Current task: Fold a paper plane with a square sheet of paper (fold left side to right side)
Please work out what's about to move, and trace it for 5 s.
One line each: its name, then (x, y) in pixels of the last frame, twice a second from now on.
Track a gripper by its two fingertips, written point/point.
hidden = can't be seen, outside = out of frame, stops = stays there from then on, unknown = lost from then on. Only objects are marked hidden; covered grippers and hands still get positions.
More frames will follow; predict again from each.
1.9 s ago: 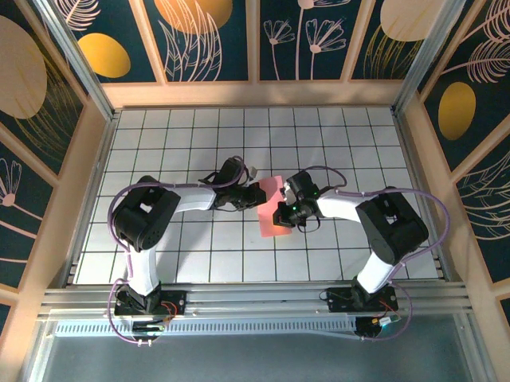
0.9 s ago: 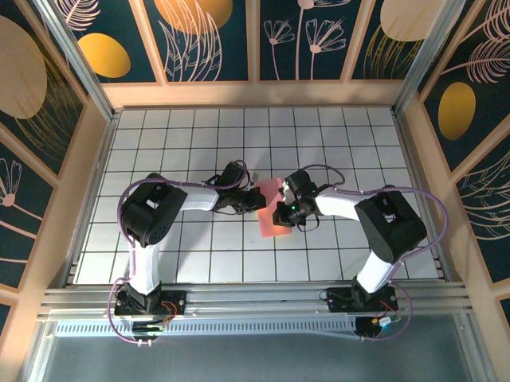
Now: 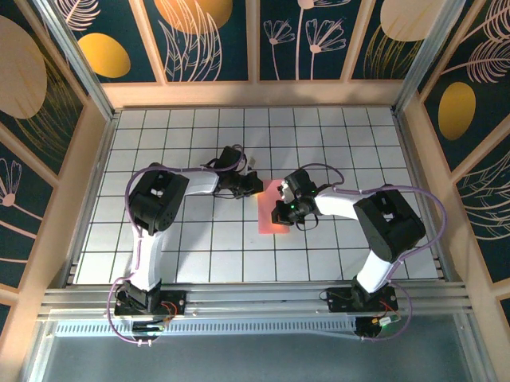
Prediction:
robot's left gripper: (262, 190)/(262, 190) (257, 177)/(257, 177) (245, 173)/(245, 173) (262, 202)/(262, 202) stops
robot's right gripper: (274, 223)/(274, 223) (274, 223)/(274, 223) (273, 222)/(273, 222) (271, 221)/(272, 221) (271, 220)/(271, 220) (283, 205)/(291, 208) (283, 223)/(290, 226) (279, 224)/(285, 226) (277, 217)/(282, 220) (276, 204)/(281, 207) (278, 201)/(279, 202)

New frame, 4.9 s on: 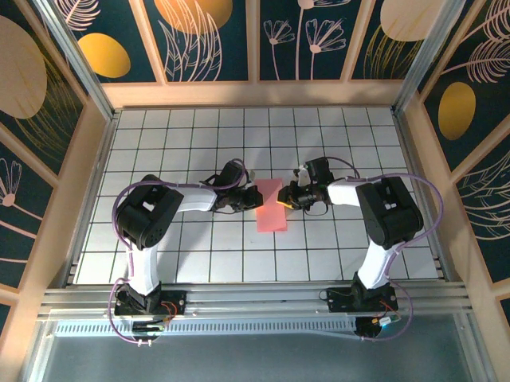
robot's left gripper: (262, 203)/(262, 203) (253, 192)/(261, 192) (274, 218)/(288, 230) (274, 214)/(290, 228) (279, 219)/(286, 226) (284, 222)/(284, 222) (279, 216)/(279, 216) (274, 216)/(274, 216) (275, 215)/(275, 215) (273, 215)/(273, 215) (263, 211)/(263, 211)
robot's right gripper: (277, 201)/(280, 202) (279, 202)/(280, 202) (280, 202)/(280, 202) (280, 204)/(280, 204) (280, 203)/(280, 203) (280, 203)/(280, 203) (288, 182)/(295, 187) (298, 208)/(298, 208) (281, 225)/(281, 225) stops

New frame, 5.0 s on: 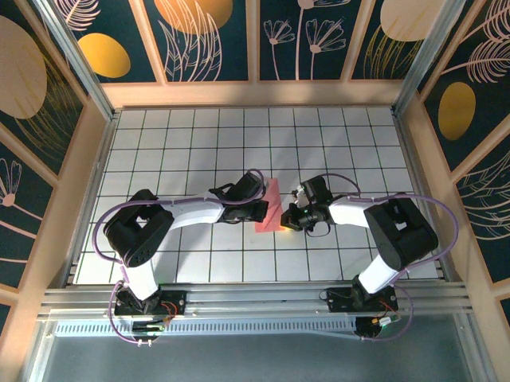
robot's right gripper: (281, 225)/(281, 225) (281, 225)/(281, 225) (280, 225)/(280, 225) (280, 225)/(280, 225) (280, 225)/(280, 225) (280, 225)/(280, 225) (280, 225)/(280, 225) (280, 225)/(280, 225) (276, 210)/(276, 210) (269, 204)/(269, 204) (268, 206)/(268, 206)

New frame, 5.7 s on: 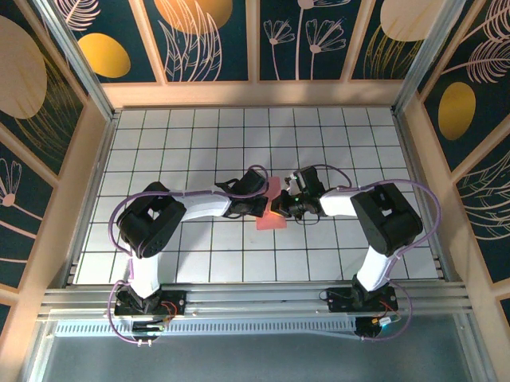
robot's left gripper: (258, 206)/(258, 206) (258, 206)/(258, 206) (253, 198)/(259, 200) (258, 213)/(260, 213) (267, 218)/(267, 218) (266, 220)/(267, 220) (266, 220)/(267, 220) (266, 221)/(266, 221) stops

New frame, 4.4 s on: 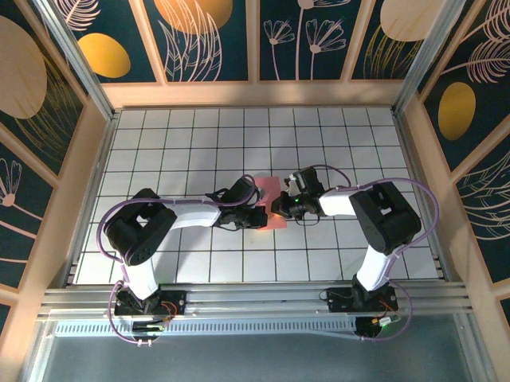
pink folded paper: (269, 203) (269, 203) (269, 203) (268, 203) (268, 204) (268, 204) (268, 204) (268, 204) (268, 204) (276, 196) (284, 188)
robot's left gripper: (265, 222)/(265, 222) (264, 224)/(264, 224) (263, 224)/(263, 224) (261, 227)/(261, 227) (254, 230)/(254, 230) (261, 222)/(261, 222) stops
robot's right gripper: (271, 211)/(271, 211) (271, 211)/(271, 212) (271, 211)/(271, 211) (270, 212)/(270, 212) (270, 212)/(270, 212) (270, 212)/(270, 212) (270, 212)/(270, 212) (268, 209)/(268, 209) (265, 215)/(265, 215) (273, 208)/(273, 208) (286, 195)/(286, 195)

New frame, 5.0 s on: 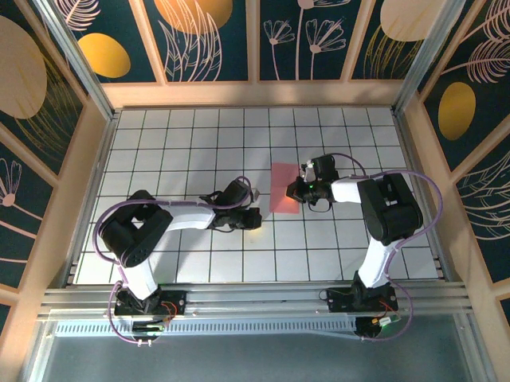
pink folded paper: (284, 188) (273, 199) stops
robot's left gripper: (259, 223)/(259, 223) (268, 203)/(268, 203) (266, 212)/(266, 212) (265, 212)/(265, 212) (264, 211)/(264, 211) (264, 211)/(264, 211) (264, 211)/(264, 211) (266, 208)/(266, 208) (272, 206)/(272, 206) (271, 210)/(271, 210) (262, 220)/(262, 220)
robot's right gripper: (286, 195)/(286, 195) (274, 206)/(274, 206) (273, 206)/(273, 206) (272, 202)/(272, 202) (275, 203)/(275, 203) (291, 192)/(291, 192) (276, 193)/(276, 193) (276, 200)/(276, 200) stops

